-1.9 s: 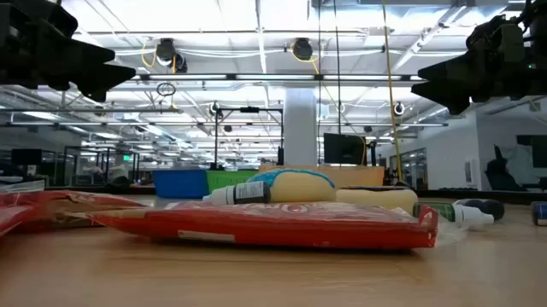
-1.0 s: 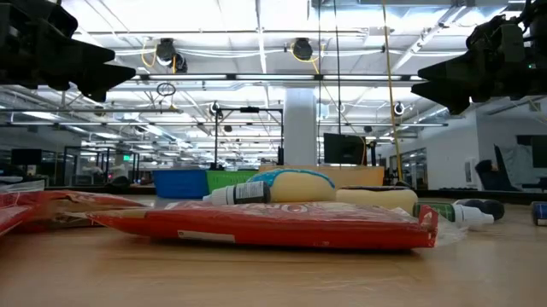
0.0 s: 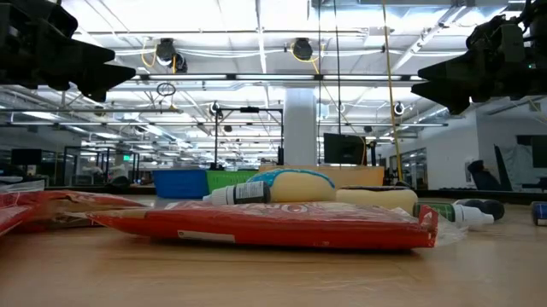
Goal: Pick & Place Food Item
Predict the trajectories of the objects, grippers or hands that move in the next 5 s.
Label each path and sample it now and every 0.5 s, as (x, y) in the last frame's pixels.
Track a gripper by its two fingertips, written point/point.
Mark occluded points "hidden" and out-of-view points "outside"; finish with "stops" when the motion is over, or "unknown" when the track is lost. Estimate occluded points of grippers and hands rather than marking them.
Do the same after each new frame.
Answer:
robot's right gripper: (422, 81)/(415, 94) (422, 81)/(415, 94) (422, 81)/(415, 94) (422, 81)/(415, 94) (422, 81)/(415, 94) (422, 81)/(415, 94) (422, 81)/(415, 94) (422, 81)/(415, 94) (422, 81)/(414, 91) (417, 62)/(414, 83) (422, 36)/(413, 65)

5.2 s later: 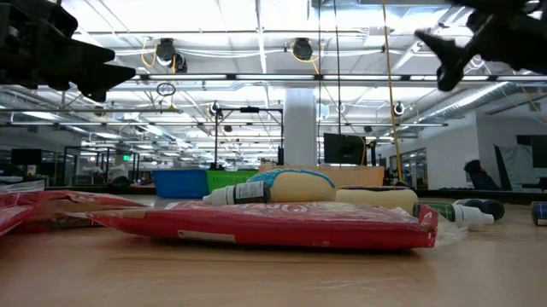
dark bottle with blue cap: hidden hidden hidden hidden hidden hidden hidden hidden (335, 27) (320, 64) (305, 72)
robot's left gripper: (133, 72)/(111, 56) (133, 72)/(111, 56) (133, 72)/(111, 56) (133, 72)/(111, 56) (133, 72)/(111, 56) (133, 72)/(111, 56) (133, 72)/(111, 56) (133, 72)/(111, 56) (133, 69)/(111, 54) (133, 50)/(112, 18) (144, 91)/(143, 67)
robot's right gripper: outside/(414, 28) outside/(420, 28) outside outside outside outside outside (411, 47)/(411, 54) (330, 24)/(330, 28) (317, 59)/(317, 62) (301, 66)/(302, 69)

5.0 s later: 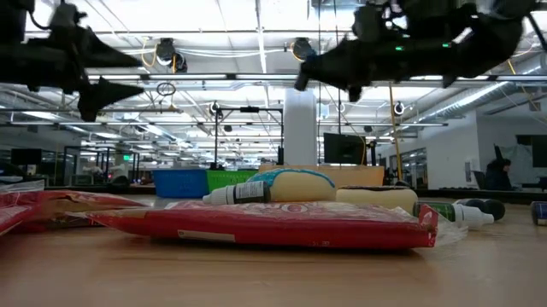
dark bottle with blue cap: (305, 72) (260, 80) (248, 80) (246, 74) (246, 73) (245, 72) (234, 85) (209, 116) (192, 147) hidden hidden
robot's left gripper: (144, 91)/(143, 67) (167, 97)/(168, 78) (221, 91)/(224, 79) (255, 97)/(261, 87) (258, 91)/(260, 88) (254, 80)/(257, 77) (244, 94)/(247, 93) (206, 126)/(210, 125) (189, 155)/(194, 153) (186, 163)/(194, 161) (198, 143)/(205, 140)
robot's right gripper: (301, 66)/(302, 69) (256, 75)/(257, 78) (250, 77)/(251, 80) (247, 70)/(247, 72) (247, 70)/(248, 73) (249, 60)/(251, 68) (277, 47)/(278, 65) (317, 80)/(320, 91) (324, 71)/(326, 82) (324, 71)/(326, 82) (325, 75)/(327, 86)

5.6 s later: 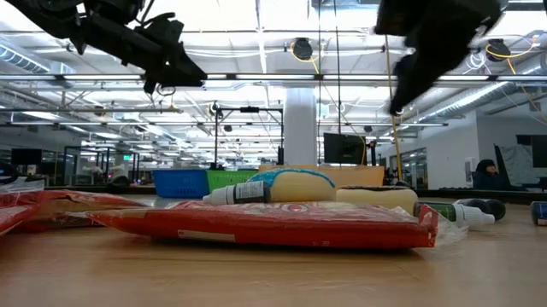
small bottle with navy label: (544, 214) (544, 214) (544, 214) (543, 214) (536, 201) (469, 156) (324, 90) (309, 94) (294, 97) stops
robot's left gripper: (204, 83)/(208, 77) (208, 103)/(213, 98) (222, 101)/(226, 96) (224, 99)/(229, 94) (224, 100)/(229, 94) (226, 97)/(230, 91) (234, 82)/(237, 63) (256, 111)/(265, 79) (290, 109)/(301, 77) (296, 110)/(306, 86) (296, 108)/(300, 97)
robot's right gripper: (402, 97)/(393, 108) outside/(537, 158) outside outside outside (460, 129)/(457, 132) (325, 95)/(325, 96) (295, 105)/(296, 102) (293, 102)/(293, 100) (297, 103)/(298, 100) (298, 104)/(299, 101)

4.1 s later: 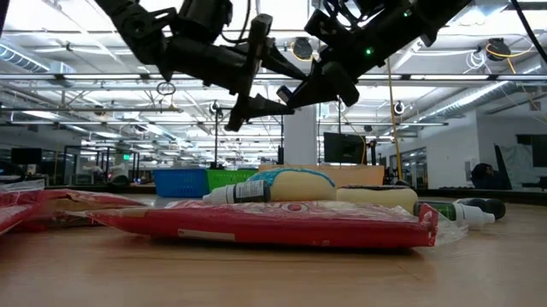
small bottle with navy label: (291, 98) (292, 99) (287, 100) (262, 98) (236, 97) (213, 124) (191, 150) (188, 158) hidden hidden hidden
robot's left gripper: (295, 111)/(306, 79) (297, 109)/(304, 90) (296, 108)/(300, 97) (291, 96)/(294, 91) (240, 104)/(243, 100) (191, 142)/(195, 141) (186, 157)/(192, 156) (189, 160)/(195, 159) (192, 161)/(199, 158) (186, 161)/(204, 155) (186, 161)/(204, 155)
robot's right gripper: (293, 102)/(294, 100) (297, 103)/(298, 100) (298, 104)/(299, 101) (299, 98)/(303, 95) (328, 71)/(333, 71) (347, 68)/(354, 71) (348, 72)/(355, 74) (349, 72)/(355, 75) (349, 72)/(355, 75) (349, 72)/(355, 75) (347, 64)/(354, 68)

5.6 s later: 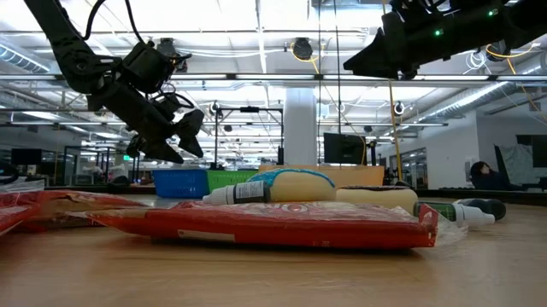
dark bottle with white cap: (488, 209) (488, 209) (488, 209) (488, 209) (489, 209) (493, 209) (496, 207) (473, 194) (408, 149) (373, 131) (339, 113)
robot's left gripper: (186, 161)/(204, 155) (186, 161)/(204, 155) (186, 160)/(204, 155) (186, 160)/(204, 155) (186, 160)/(204, 155) (186, 160)/(204, 155) (186, 160)/(204, 155) (186, 160)/(204, 155) (189, 158)/(207, 151) (203, 142)/(219, 127) (203, 145)/(219, 127)
robot's right gripper: (347, 63)/(354, 69) (344, 50)/(347, 63) outside (400, 17)/(391, 41) (483, 186)/(499, 189) (484, 204)/(505, 208) (490, 209)/(499, 210) (459, 194)/(461, 194) (389, 139)/(391, 140) (337, 111)/(338, 111) (333, 109)/(334, 108)

